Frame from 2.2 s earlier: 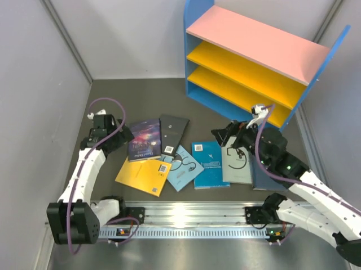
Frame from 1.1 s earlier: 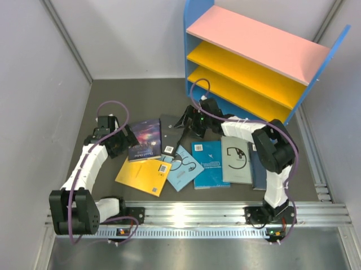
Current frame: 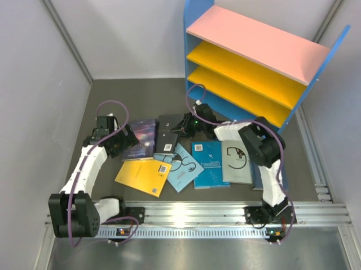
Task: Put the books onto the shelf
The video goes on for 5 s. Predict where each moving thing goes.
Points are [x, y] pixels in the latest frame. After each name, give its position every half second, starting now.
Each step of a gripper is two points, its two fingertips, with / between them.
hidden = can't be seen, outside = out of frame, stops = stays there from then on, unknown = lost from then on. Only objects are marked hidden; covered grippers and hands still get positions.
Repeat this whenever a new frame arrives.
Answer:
black book: [169, 134] [174, 129] [180, 124] [183, 120] [187, 105] [200, 83] [207, 73] [212, 65] [216, 59] [217, 53] [216, 56]
colorful bookshelf: [256, 66] [256, 66] [256, 66] [256, 66] [256, 66] [256, 66] [258, 65] [260, 63] [262, 62] stops
robot's left gripper: [124, 152]/[139, 143] [141, 135]/[152, 126] [166, 132]/[174, 126] [171, 121]/[173, 119] [172, 101]/[173, 99] [185, 80]/[185, 78] [193, 71]/[193, 69] [192, 62]/[192, 60] [197, 60]/[197, 57] [199, 54]/[199, 51] [198, 65]/[199, 54]
robot's right gripper: [172, 131]/[173, 132] [190, 123]/[192, 124] [188, 123]/[188, 125] [190, 113]/[187, 126] [184, 108]/[183, 114] [198, 85]/[200, 92] [204, 79]/[205, 86] [209, 65]/[211, 80] [213, 72]/[214, 86] [217, 89]/[218, 102] [216, 96]/[218, 108]

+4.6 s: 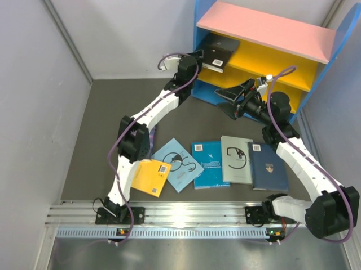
black book: [218, 52] [216, 57] [214, 59] [213, 59] [213, 57] stops
purple book: [137, 141] [137, 141] [137, 141] [137, 141] [137, 141] [137, 141] [137, 141] [137, 141] [137, 141] [143, 139] [169, 115]
robot's left gripper: [199, 55]/[199, 51] [198, 66]/[198, 56] [195, 71]/[195, 58] [184, 72]/[184, 56] [174, 80]/[175, 64] [159, 102]/[165, 87] [114, 134]/[125, 119] [109, 154]/[122, 140] [114, 156]/[126, 143] [116, 156]/[127, 142] [119, 136]/[127, 120]
robot's right gripper: [216, 91]/[218, 103] [216, 97]/[218, 109] [215, 102]/[217, 108] [210, 92]/[210, 93] [205, 78]/[205, 79] [206, 71]/[206, 74] [168, 103]/[176, 111] [152, 135]/[162, 142] [140, 144]/[151, 150] [144, 145]/[145, 146] [178, 122]/[179, 123]

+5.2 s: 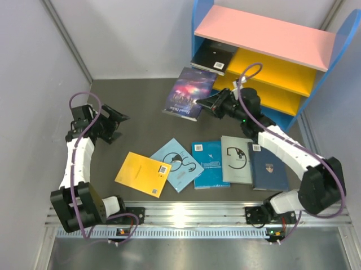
black book: [214, 55] [215, 53] [218, 51] [220, 48] [223, 47] [227, 46] stops
purple book: [190, 94] [205, 88] [213, 78] [221, 69] [222, 62] [221, 54] [225, 55] [231, 59] [239, 56] [240, 55] [242, 55]
robot's left gripper: [122, 133]/[129, 118] [127, 129]/[135, 114] [128, 128]/[135, 113] [139, 124]/[148, 110] [189, 102]/[199, 90] [215, 83]/[222, 73] [215, 83]/[221, 72] [213, 88]/[219, 78] [210, 94]/[217, 84] [207, 109]/[214, 99] [204, 115]/[211, 106]
robot's right gripper: [197, 103]/[198, 104] [215, 94]/[216, 95] [222, 84]/[222, 86] [233, 73]/[233, 75] [233, 66]/[232, 68] [232, 47]/[230, 58] [232, 53]/[230, 66] [231, 79]/[231, 79] [236, 69]/[237, 70] [240, 56]/[240, 69] [258, 70]/[259, 81]

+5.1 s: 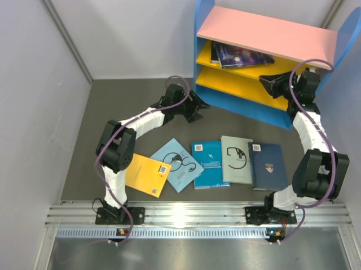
purple book: [242, 55] [242, 55] [242, 55] [240, 54] [228, 49] stops
light blue book: [177, 165] [177, 165] [177, 165] [177, 165] [177, 165] [177, 165] [177, 165] [177, 165] [177, 165] [181, 160] [188, 152]
yellow book: [143, 174] [143, 174] [143, 174] [143, 174] [143, 174] [143, 174] [143, 174] [143, 174] [143, 174] [142, 177] [139, 181]
colorful bookshelf: [265, 61] [265, 61] [266, 61] [266, 60] [268, 57] [270, 55] [272, 54] stops
robot's left gripper: [203, 116]/[210, 107] [200, 121]/[207, 112] [198, 122]/[206, 114] [194, 126]/[201, 118] [181, 127]/[188, 118] [178, 129]/[185, 119] [176, 130]/[184, 121] [159, 137]/[170, 127] [148, 162]/[159, 151] stops
robot's right gripper: [261, 76]/[261, 79] [265, 72]/[265, 72] [273, 66]/[273, 66] [265, 60]/[265, 60] [245, 50]/[245, 50] [243, 47]/[243, 47] [248, 54]/[248, 62] [225, 79]/[234, 90] [177, 133]/[187, 137] [169, 151]/[181, 150] [175, 161]/[176, 161]

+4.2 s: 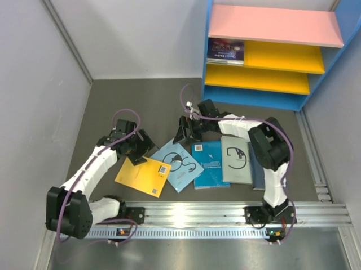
light blue book: [177, 165] [184, 157] [191, 149] [209, 115] [211, 109] [217, 103] [223, 93] [223, 87] [225, 82] [222, 77] [221, 76]
yellow book: [143, 174] [140, 179] [138, 183] stops
robot's left gripper: [147, 160]/[158, 150] [145, 162]/[157, 152] [147, 152]/[160, 141] [176, 133]/[187, 123] [195, 113]/[199, 107] [205, 99]/[205, 98] [213, 92]/[213, 91] [212, 87]/[212, 86] [209, 99]/[213, 87] [203, 114]/[209, 102] [201, 119]/[208, 108]
robot's right gripper: [173, 143]/[184, 145] [171, 157]/[178, 156] [183, 152]/[184, 152] [222, 108]/[222, 109] [223, 108]/[223, 109] [229, 92]/[225, 101] [230, 98]/[224, 109] [226, 103]/[226, 104] [228, 95]/[228, 96] [224, 83]/[224, 90] [224, 89]/[224, 95]

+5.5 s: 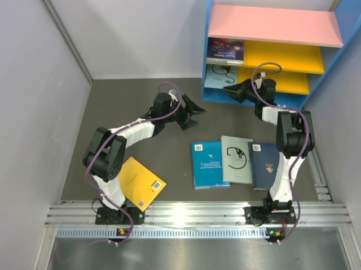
yellow book: [137, 184] [137, 184] [137, 184] [137, 184] [135, 184] [137, 182] [163, 150] [217, 102] [224, 90] [225, 83] [224, 83]
robot's left gripper: [198, 123]/[206, 111] [184, 129]/[193, 118] [127, 149]/[140, 134] [115, 184]/[128, 167] [117, 188]/[130, 173] [124, 189]/[136, 174] [125, 147]/[138, 132] [143, 135]/[154, 122] [144, 134]/[155, 121] [151, 135]/[162, 123] [192, 114]/[203, 103]
robot's right gripper: [224, 88]/[224, 89] [224, 87]/[224, 92] [174, 132]/[183, 135] [157, 168]/[168, 169] [144, 188]/[155, 185] [152, 193]/[152, 193] [171, 156]/[172, 156] [223, 113]/[223, 113] [232, 102]/[232, 103] [228, 92]/[229, 98] [228, 89]/[228, 96]

